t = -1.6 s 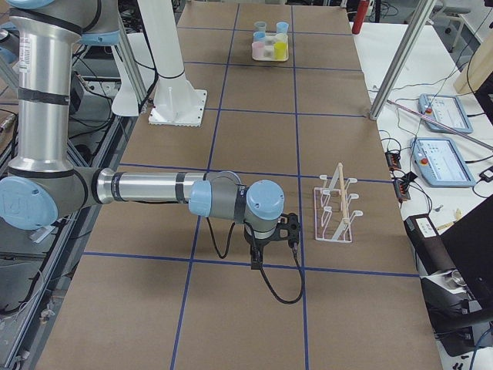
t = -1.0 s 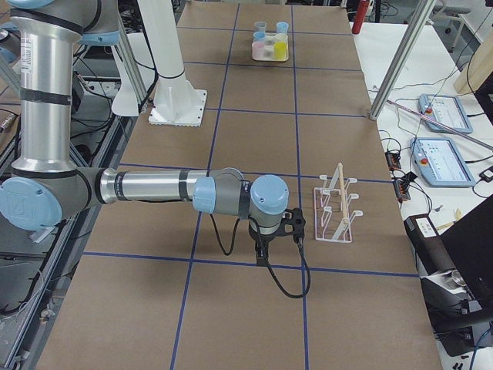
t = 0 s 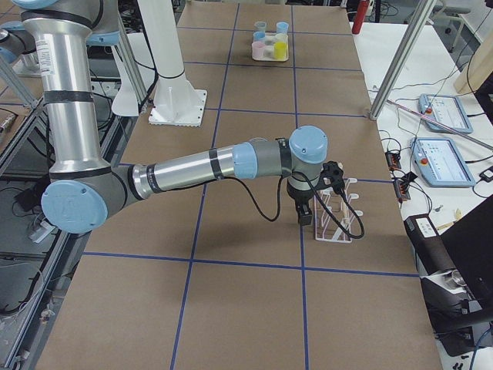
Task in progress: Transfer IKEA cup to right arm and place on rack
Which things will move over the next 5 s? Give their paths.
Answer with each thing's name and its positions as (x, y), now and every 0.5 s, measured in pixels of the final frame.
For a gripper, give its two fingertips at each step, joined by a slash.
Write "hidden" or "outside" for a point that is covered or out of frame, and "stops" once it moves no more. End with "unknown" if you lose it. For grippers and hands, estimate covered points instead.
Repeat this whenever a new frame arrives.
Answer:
light blue cup: (282, 29) (282, 29) (282, 29) (282, 29) (282, 29) (281, 29) (281, 29) (286, 19) hidden hidden hidden
robot's left gripper: outside (291, 7)/(286, 12) (286, 17)/(281, 22) (285, 19)/(281, 24) (284, 22)/(282, 25) (284, 24)/(282, 26) (283, 25)/(283, 25) (292, 6)/(292, 6) outside outside outside
robot's right gripper: (294, 196)/(301, 222) (297, 183)/(306, 208) (302, 175)/(310, 200) (303, 172)/(311, 197) (304, 171)/(311, 196) (304, 172)/(311, 197) (304, 171)/(311, 196) (307, 167)/(315, 192) (315, 169)/(324, 193) (334, 150)/(337, 173) (341, 115)/(338, 139)

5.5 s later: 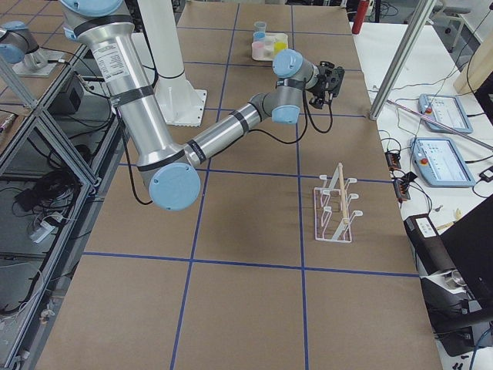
light blue cup: hidden hidden (317, 18) (315, 21) (313, 25) (311, 29) (308, 32) (306, 36) (304, 39) (304, 41) (307, 43)
robot's left gripper: outside (314, 7)/(314, 6) (309, 20)/(309, 19) (310, 27)/(310, 27) (305, 33)/(305, 33) (302, 35)/(302, 35) (299, 37)/(299, 37) (295, 41)/(295, 41) (293, 42)/(293, 42) (292, 43)/(292, 43) (283, 47)/(296, 30)
robot's right gripper: (335, 80)/(328, 104) (326, 57)/(318, 80) (316, 35)/(309, 58) (310, 25)/(304, 48) (308, 27)/(302, 49) (307, 27)/(302, 50) (308, 28)/(302, 50) (307, 28)/(302, 50) (307, 28)/(301, 50) (308, 32)/(303, 48) (311, 33)/(306, 49)

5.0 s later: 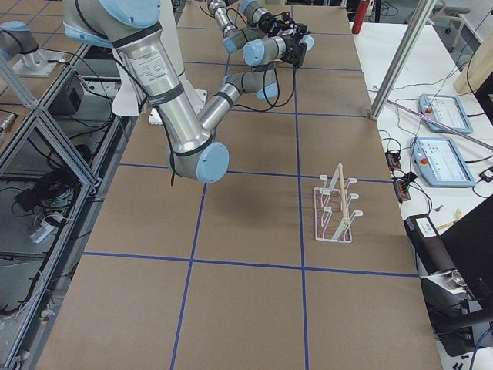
light blue cup: (305, 42) (325, 56) (345, 70) (346, 109) (348, 148) (334, 177) (327, 191) (327, 198) (329, 201) (331, 202) (333, 203)
robot's left gripper: (284, 48)/(296, 31) (283, 45)/(296, 25) (284, 45)/(294, 24) (286, 46)/(292, 26) (290, 49)/(292, 34) (290, 51)/(292, 36) (289, 52)/(291, 39) stops
robot's right gripper: (310, 33)/(305, 49) (327, 35)/(322, 52) (354, 65)/(350, 84) (362, 116)/(361, 135) (352, 159)/(353, 176) (339, 178)/(341, 194) (332, 186)/(335, 201) (334, 194)/(337, 207) (337, 192)/(340, 206) (338, 196)/(342, 209) (340, 196)/(343, 210)

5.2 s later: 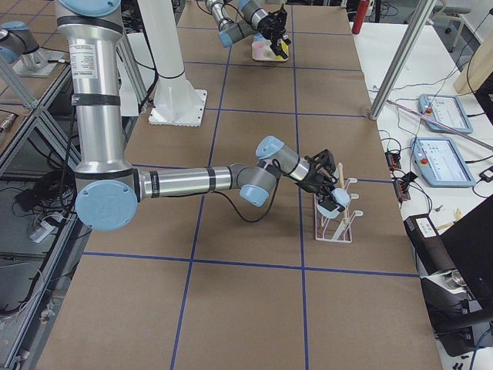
light blue cup: (334, 203) (332, 204) (330, 207) (327, 212) (325, 217) stops
robot's left gripper: (287, 56)/(290, 42) (287, 56)/(290, 42) (286, 57)/(288, 44) (285, 58)/(288, 44) (285, 58)/(287, 44) (282, 52)/(284, 38) (276, 38)/(277, 27) (281, 29)/(278, 26) (289, 20)/(284, 25) stops
robot's right gripper: (340, 196)/(343, 210) (339, 197)/(341, 211) (337, 198)/(340, 211) (337, 200)/(340, 213) (335, 193)/(339, 212) (329, 178)/(334, 197) (316, 150)/(319, 172) (317, 109)/(315, 134) (317, 78)/(314, 103) (321, 70)/(316, 93) (318, 69)/(314, 91)

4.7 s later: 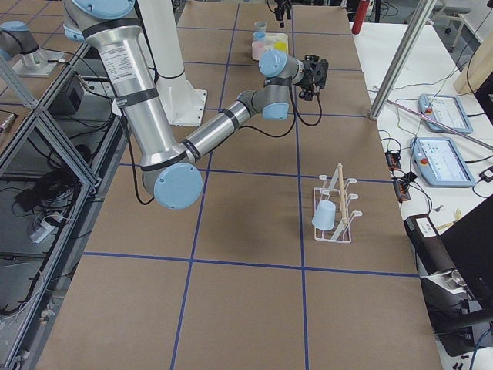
cream white cup: (281, 40) (281, 40) (281, 40) (281, 40) (281, 40) (281, 40) (284, 37) (286, 33) (290, 30) (301, 27) (313, 25)
robot's left gripper: (291, 18)/(284, 25) (292, 22)/(284, 29) (292, 24)/(285, 31) (292, 25)/(285, 32) (291, 26)/(284, 33) (287, 31)/(280, 37) (286, 34)/(280, 38) (283, 37)/(283, 37) (291, 24)/(291, 24) (307, 11)/(307, 11) (321, 11)/(322, 11)

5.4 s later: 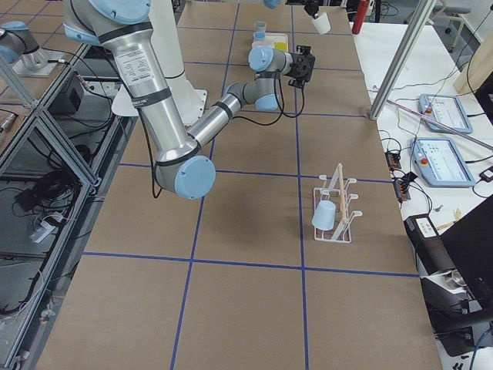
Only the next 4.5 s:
cream white cup: (321, 23) (316, 23) (311, 23) (306, 23) (303, 27) (299, 31) (295, 35) (293, 38) (295, 38) (298, 38)
robot's left gripper: (318, 21)/(318, 21) (309, 31)/(309, 30) (302, 30)/(303, 30) (300, 28)/(301, 28) (296, 31)/(297, 30) (290, 36)/(291, 36) (286, 38)/(287, 38) (284, 41)/(284, 41) (280, 46)/(286, 36) (275, 47)/(287, 28)
robot's right gripper: (313, 57)/(307, 80) (307, 41)/(301, 63) (302, 27)/(296, 50) (298, 24)/(292, 46) (298, 25)/(292, 47) (298, 26)/(292, 48) (298, 26)/(292, 48) (299, 26)/(293, 47) (301, 30)/(296, 46) (305, 32)/(300, 47)

